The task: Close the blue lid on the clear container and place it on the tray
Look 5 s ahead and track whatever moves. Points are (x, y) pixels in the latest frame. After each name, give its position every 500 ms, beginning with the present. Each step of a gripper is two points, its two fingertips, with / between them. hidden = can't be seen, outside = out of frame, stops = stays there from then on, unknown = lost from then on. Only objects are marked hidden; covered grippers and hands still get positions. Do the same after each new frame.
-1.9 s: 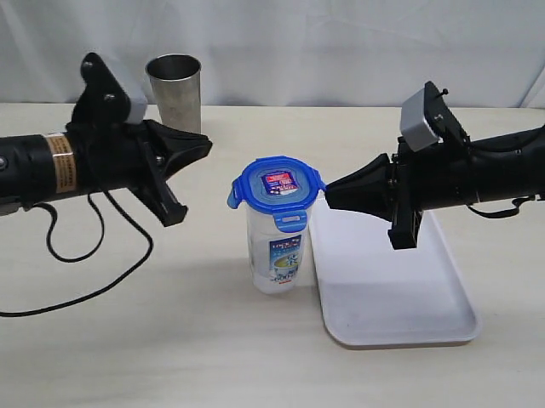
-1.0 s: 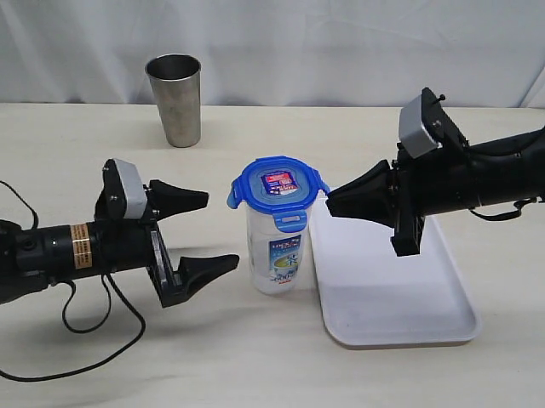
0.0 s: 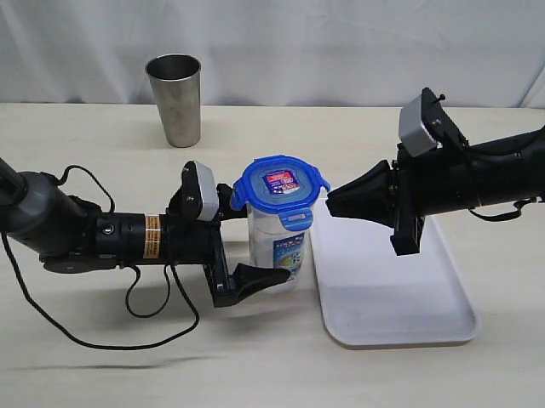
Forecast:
clear container with blue lid: (278, 222) (278, 222) (278, 221) (278, 221) (276, 218) (265, 217) (247, 218) (233, 219) stops
robot's left gripper: (270, 212)/(290, 275) (277, 194)/(299, 257) (272, 207)/(296, 264) (275, 204)/(302, 260) (279, 207)/(309, 262) (281, 214)/(303, 250) (277, 220)/(289, 262) (258, 222)/(262, 265) (258, 228)/(261, 272) stops
robot's right gripper: (325, 207)/(326, 205) (325, 207)/(326, 205) (325, 207)/(326, 205) (325, 207)/(326, 205) (325, 207)/(326, 205) (325, 208)/(326, 205) (354, 165)/(381, 154) (363, 91)/(396, 99) (292, 124)/(326, 133) (257, 166)/(284, 177) (256, 178)/(282, 187)

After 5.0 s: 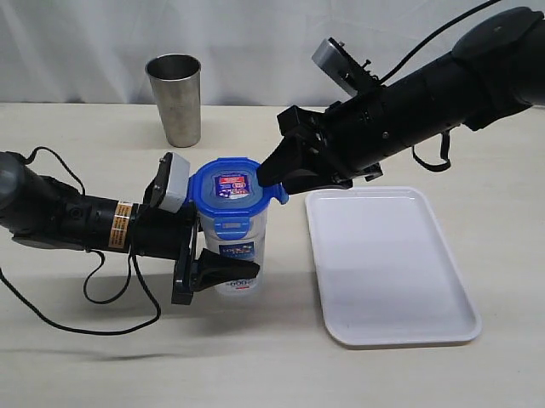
robot's right gripper: (256, 178)/(282, 187) (261, 160)/(288, 169) (250, 193)/(276, 199) (242, 203)/(267, 210) (230, 204)/(248, 213) (230, 207)/(263, 208) (248, 208)/(283, 199) (223, 225)/(235, 166) (229, 243)/(234, 198) (231, 244)/(234, 204) (207, 238)/(210, 205)

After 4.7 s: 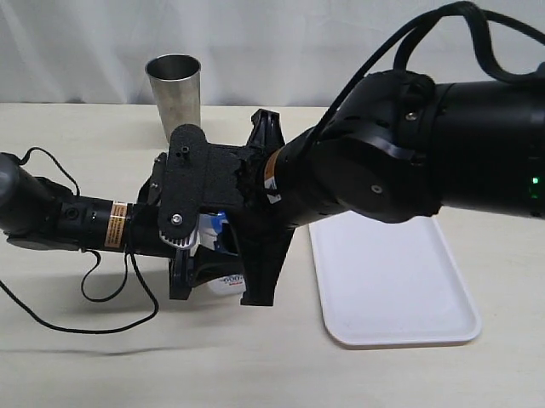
clear container with blue lid: (224, 227) (223, 227) (230, 229) (229, 229) (229, 229) (228, 229) (228, 229) (228, 232) (225, 242) (224, 249) (220, 257)
robot's left gripper: (251, 225)/(256, 267) (249, 223)/(254, 264) (256, 234)/(257, 278) (258, 233)/(258, 279) (256, 234)/(258, 279) (255, 232)/(257, 277) (255, 230)/(258, 273) (259, 234)/(256, 283) (262, 243)/(251, 299) (262, 244)/(250, 300) (262, 248)/(249, 305)
robot's right gripper: (228, 247)/(230, 207) (202, 241)/(207, 199) (227, 258)/(238, 209) (213, 239)/(228, 188) (231, 239)/(237, 201) (229, 247)/(226, 208) (229, 242)/(224, 209) (228, 262)/(238, 209) (230, 197)/(258, 165) (213, 213)/(233, 185) (227, 235)/(241, 216)

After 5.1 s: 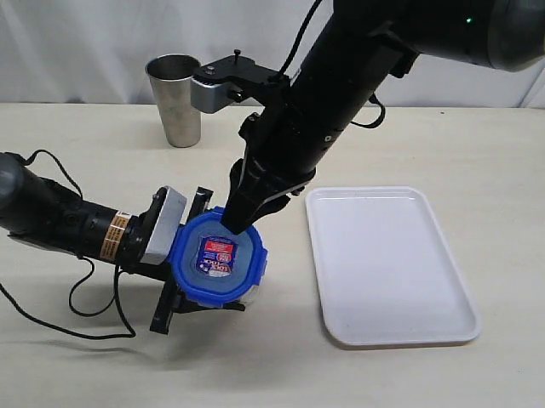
clear container with blue lid: (219, 259) (213, 268) (221, 256) (251, 237) (251, 227) (251, 227) (252, 226) (249, 226) (244, 226) (244, 227) (258, 213)
robot's left gripper: (262, 250)/(248, 306) (262, 254)/(246, 312) (261, 249)/(248, 307) (259, 238)/(256, 288) (258, 225)/(260, 272) (255, 225)/(258, 271) (254, 222)/(258, 267) (256, 221)/(260, 266) (258, 225)/(259, 272) (258, 225)/(259, 273) (257, 214)/(262, 259)
robot's right gripper: (228, 237)/(240, 221) (223, 251)/(233, 239) (231, 229)/(242, 219) (286, 202)/(293, 195) (242, 147)/(274, 142) (219, 173)/(253, 162) (225, 199)/(253, 186) (194, 177)/(222, 158) (351, 125)/(356, 121) (532, 141)/(536, 136) outside

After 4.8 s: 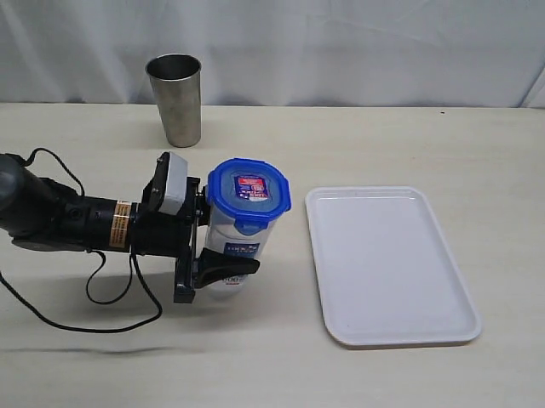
clear container with blue lid: (245, 224) (277, 196) (327, 177) (332, 174) (331, 181) (346, 196) (378, 205) (472, 207) (458, 184) (426, 188) (433, 202)
robot's left gripper: (258, 219)/(261, 265) (254, 190)/(265, 232) (330, 173)/(339, 222) (330, 148)/(322, 196) (341, 155)/(310, 191) (360, 170)/(322, 200) (380, 172)/(351, 213) (479, 192)/(477, 255) (458, 171)/(496, 210) (428, 189)/(457, 220) (436, 200)/(458, 238)

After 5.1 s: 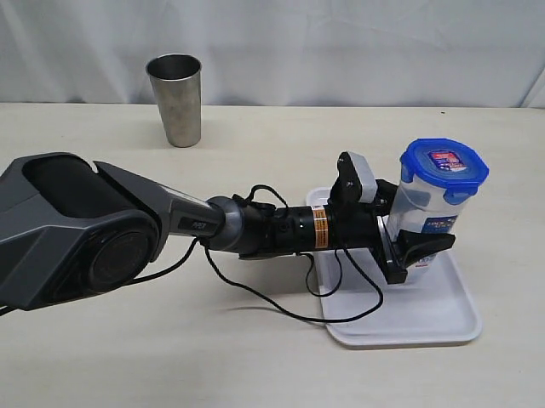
clear container with blue lid: (434, 206) (430, 210) (424, 212) (421, 212) (419, 213) stops
robot's left gripper: (436, 200)/(458, 238) (430, 192)/(462, 248) (419, 186)/(446, 245) (422, 204)/(439, 269) (398, 208)/(402, 272) (355, 196)/(354, 250) (308, 129)/(316, 160) (178, 77)/(204, 126) outside/(85, 128) outside/(62, 163) outside/(62, 163)

